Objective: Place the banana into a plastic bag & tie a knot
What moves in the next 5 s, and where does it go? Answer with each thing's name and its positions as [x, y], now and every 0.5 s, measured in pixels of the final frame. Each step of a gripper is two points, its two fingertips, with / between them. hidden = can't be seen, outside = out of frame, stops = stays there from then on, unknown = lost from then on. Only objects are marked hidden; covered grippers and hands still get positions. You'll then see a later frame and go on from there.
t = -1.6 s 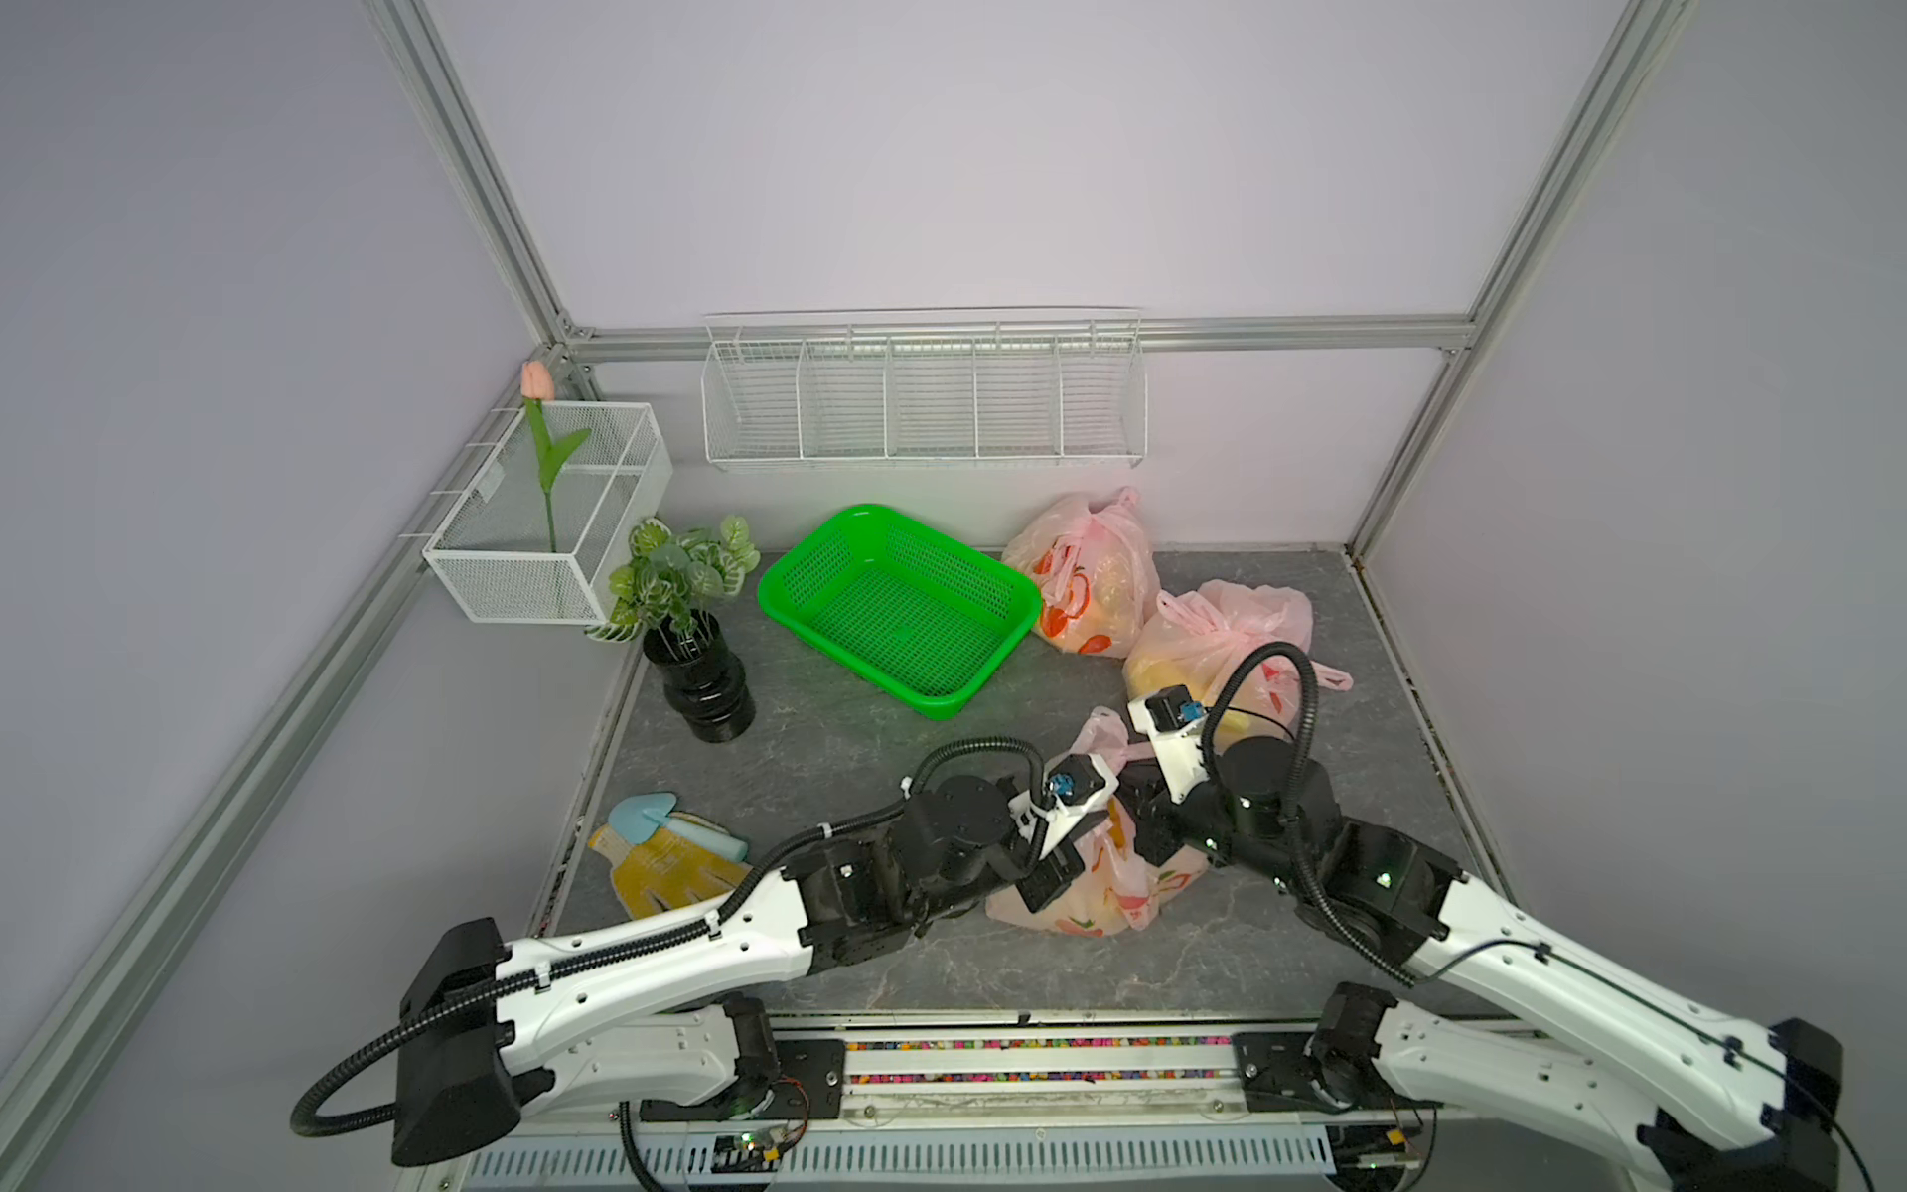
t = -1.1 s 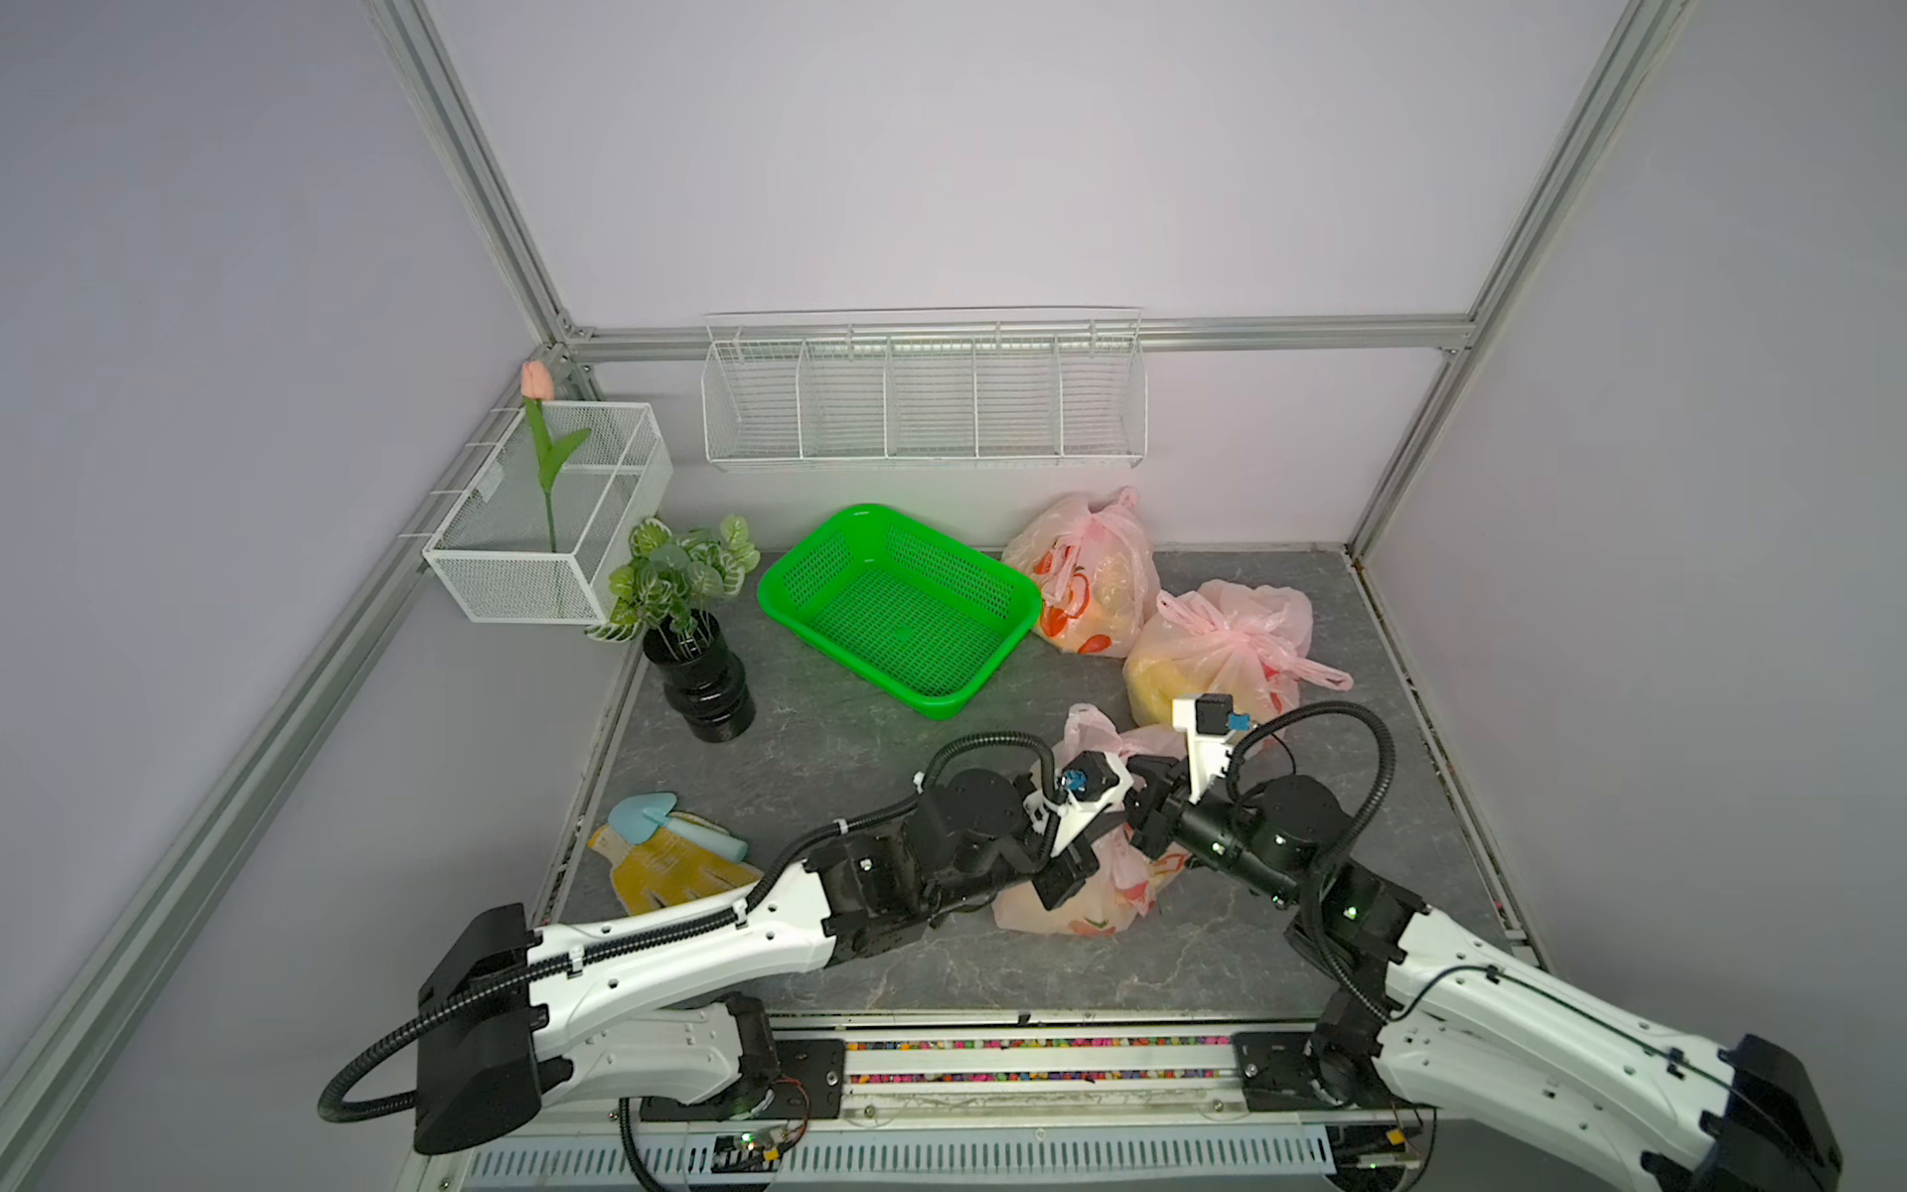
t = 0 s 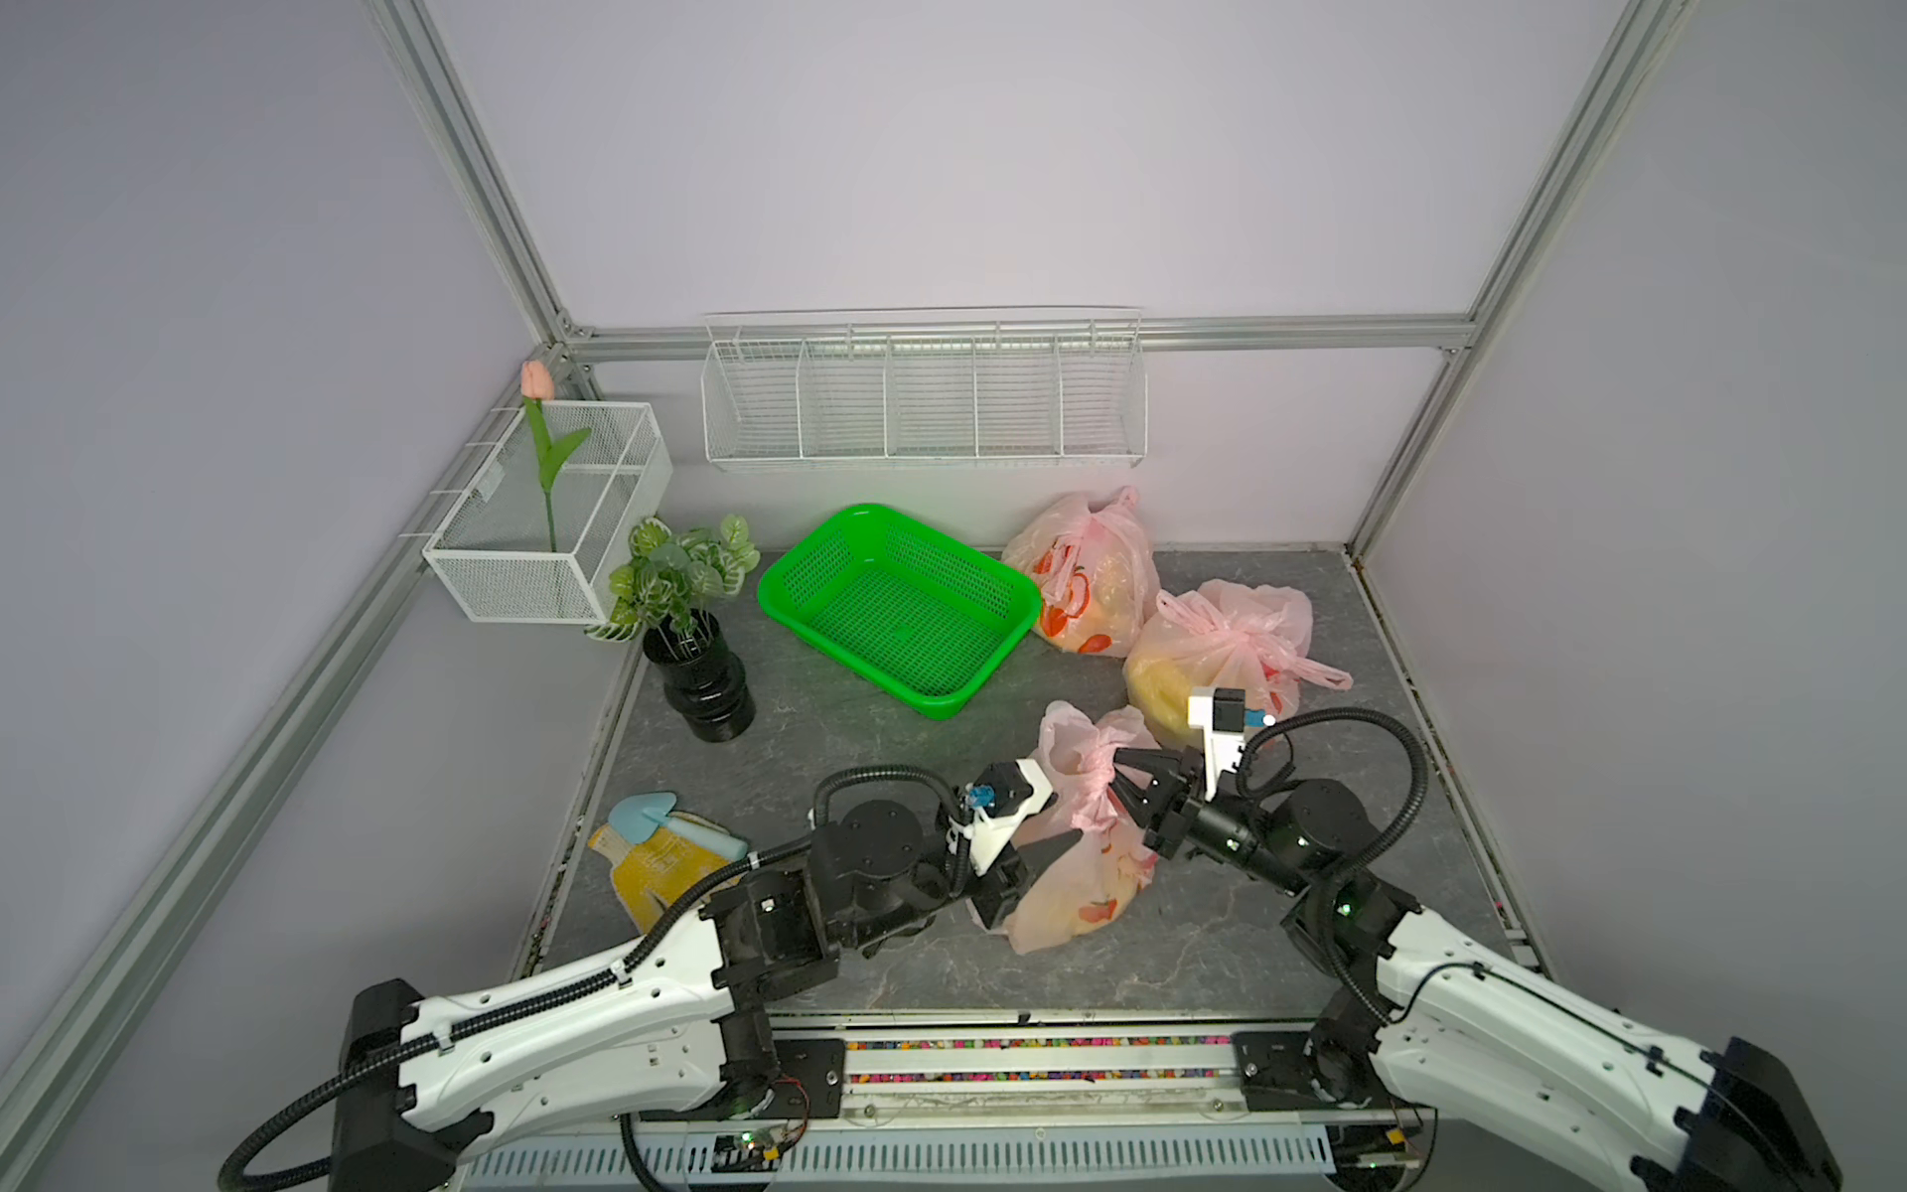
pink plastic bag with banana: [1082, 843] [1067, 852] [1052, 860] [1040, 867] [1040, 867] [1038, 869] [1037, 867] [1034, 867] [1034, 870] [1032, 878] [1029, 885]
left gripper: [1052, 796]/[1082, 834] [1057, 798]/[1078, 827] [1063, 800]/[1075, 819] [1066, 801]/[1073, 813] [1048, 791]/[1055, 803] [1046, 797]/[1052, 809] stops
right gripper: [1114, 751]/[1109, 784] [1105, 756]/[1104, 787] [1095, 762]/[1100, 790] [1088, 767]/[1097, 794] [1084, 774]/[1095, 801] [1078, 781]/[1088, 806] [1070, 784]/[1079, 808] stops

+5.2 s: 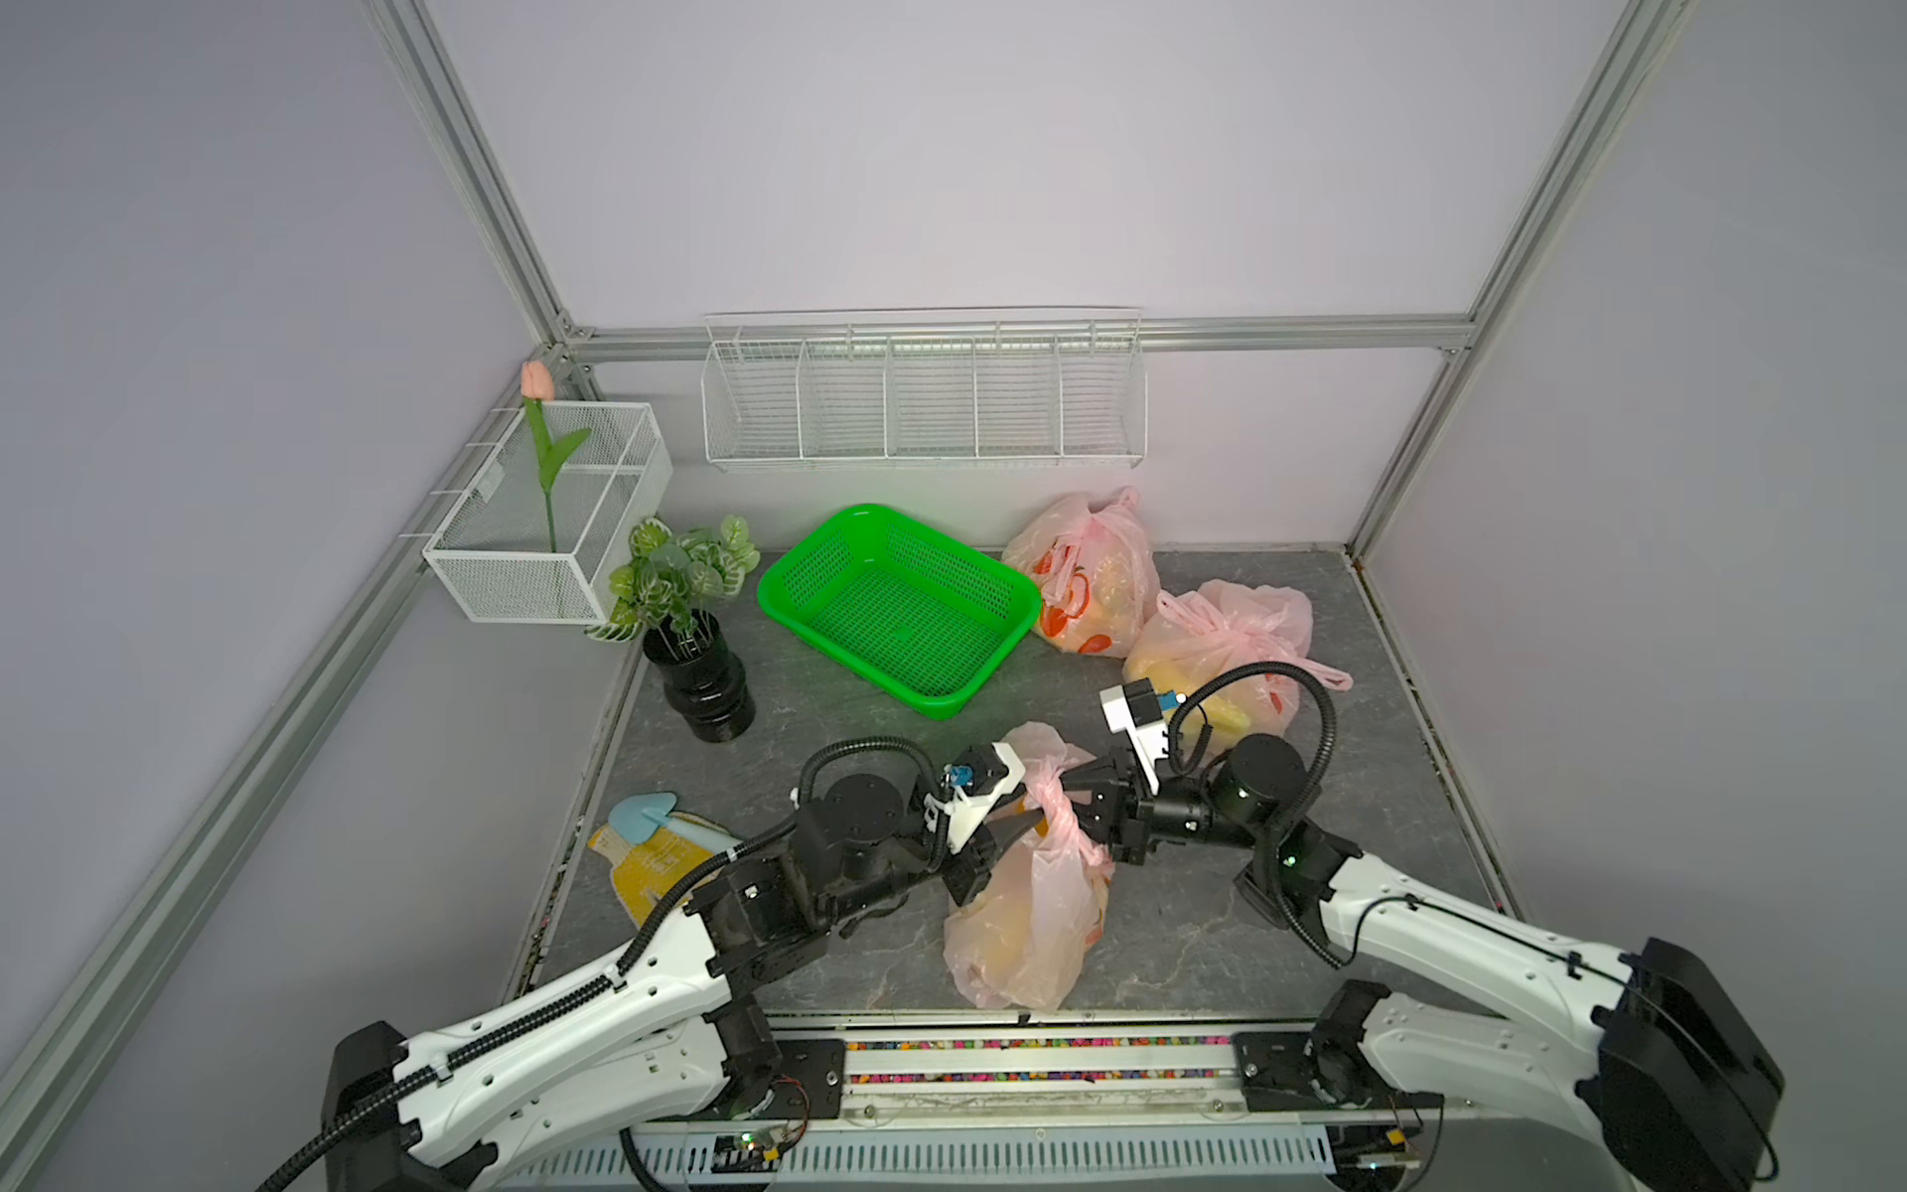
pink plastic bag with banana: [1028, 888] [1028, 888] [1028, 886] [1028, 882] [1028, 882] [1028, 879] [1031, 872] [1034, 864] [1041, 850] [1060, 810] [1066, 797]
left gripper: [1034, 805]/[1043, 817] [1029, 802]/[1038, 814] [1021, 799]/[1027, 811] [1019, 799]/[1025, 811] [1019, 799]/[1025, 811] [1022, 799]/[1028, 811] [1003, 788]/[1009, 799] [984, 777]/[990, 787] [968, 764]/[974, 773] [966, 738]/[972, 747] [949, 740]/[952, 752]
right gripper: [1061, 778]/[1073, 805] [1058, 778]/[1070, 805] [1063, 780]/[1063, 809] [1097, 790]/[1091, 846] [1082, 819]/[1073, 867] [1067, 828]/[1067, 837] [1101, 806]/[1102, 816] [1135, 784]/[1137, 795] [1169, 763]/[1172, 775] [1205, 751]/[1206, 762] [1234, 755]/[1234, 767]

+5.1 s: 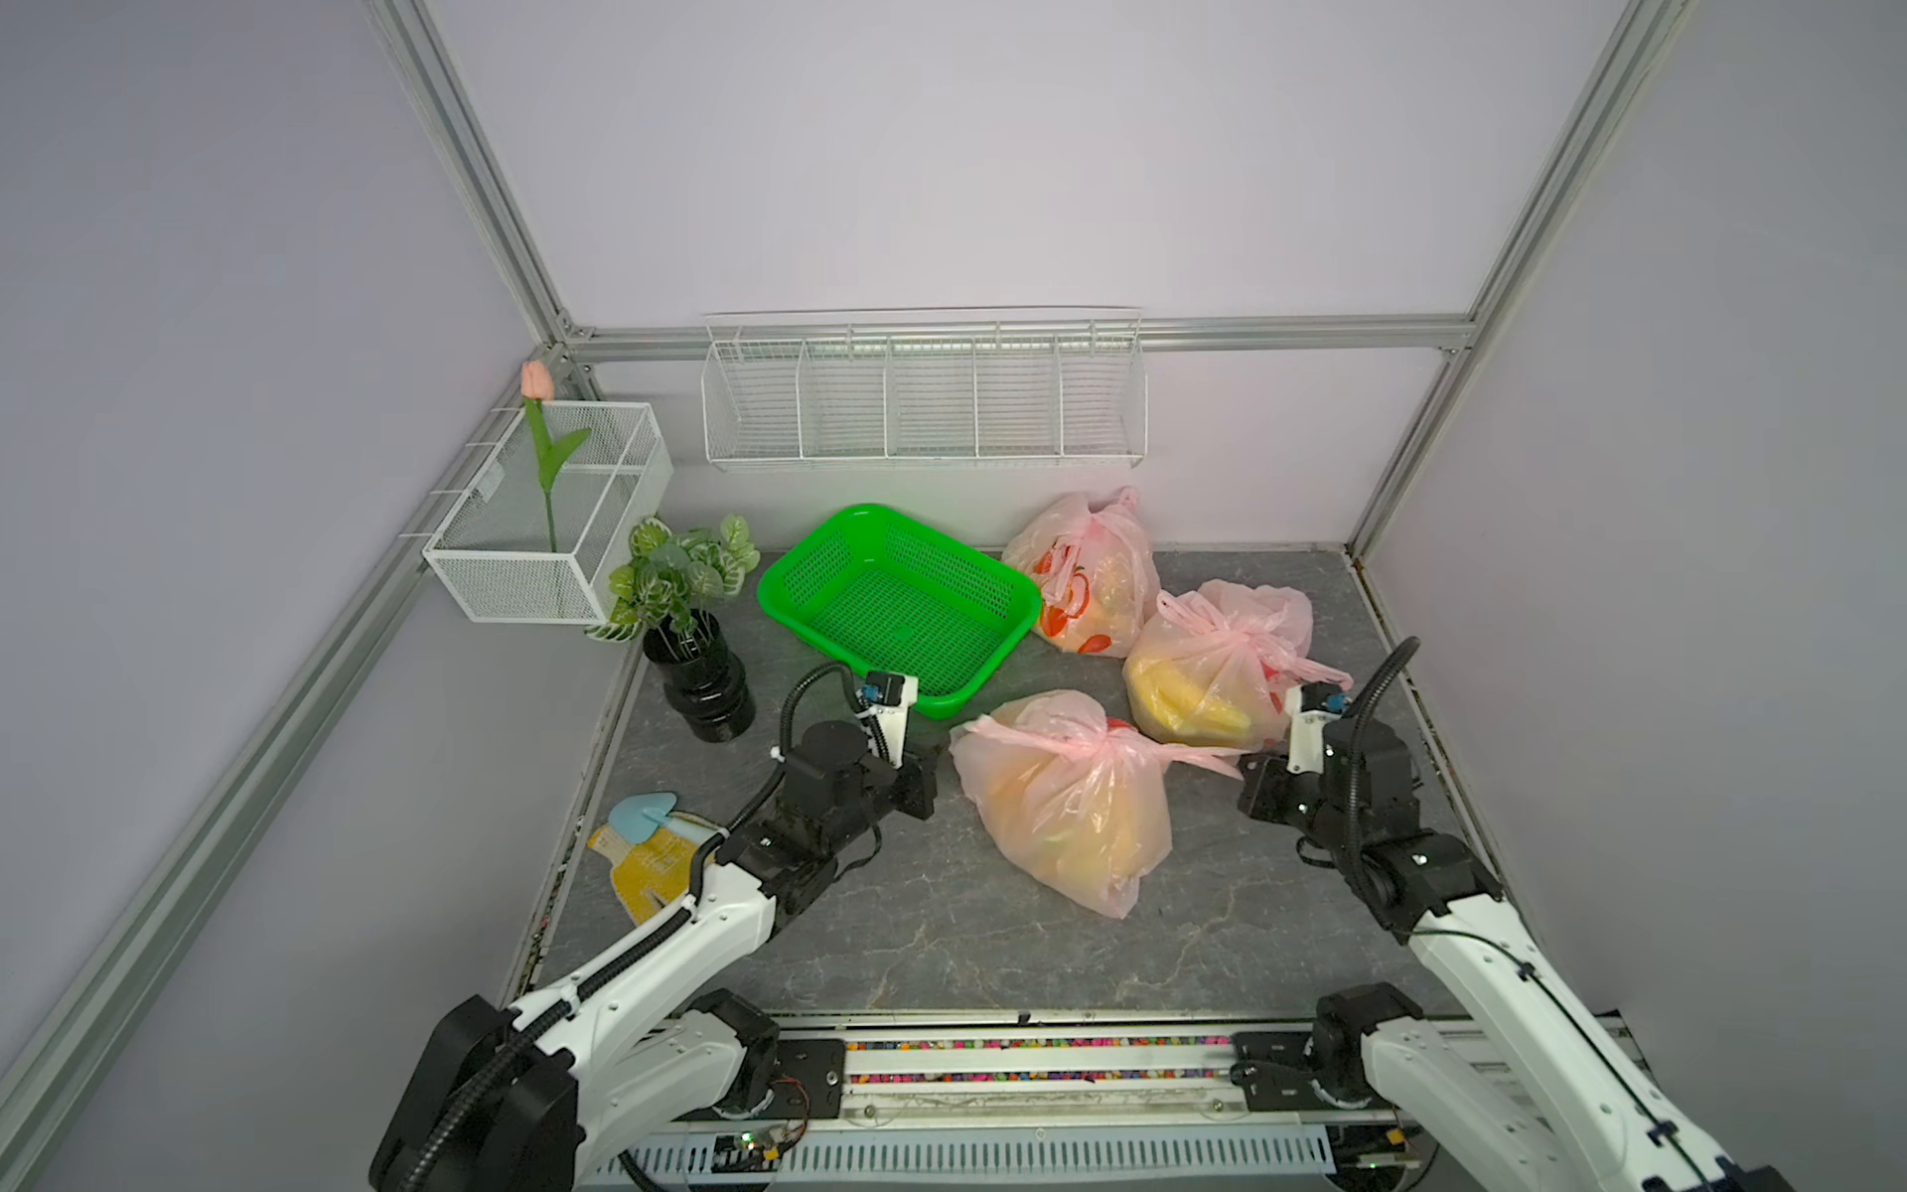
pink plastic bag with banana: [1067, 796] [1135, 793] stops
left gripper: [945, 742]/[948, 754] [968, 659]/[962, 688] [959, 727]/[950, 766] [858, 712]/[864, 742] [837, 715]/[849, 745] [810, 708]/[824, 738] stops
right gripper: [1240, 757]/[1240, 769] [1308, 745]/[1299, 763] [1281, 724]/[1278, 763] [1308, 748]/[1290, 787] [1254, 745]/[1245, 772] stops

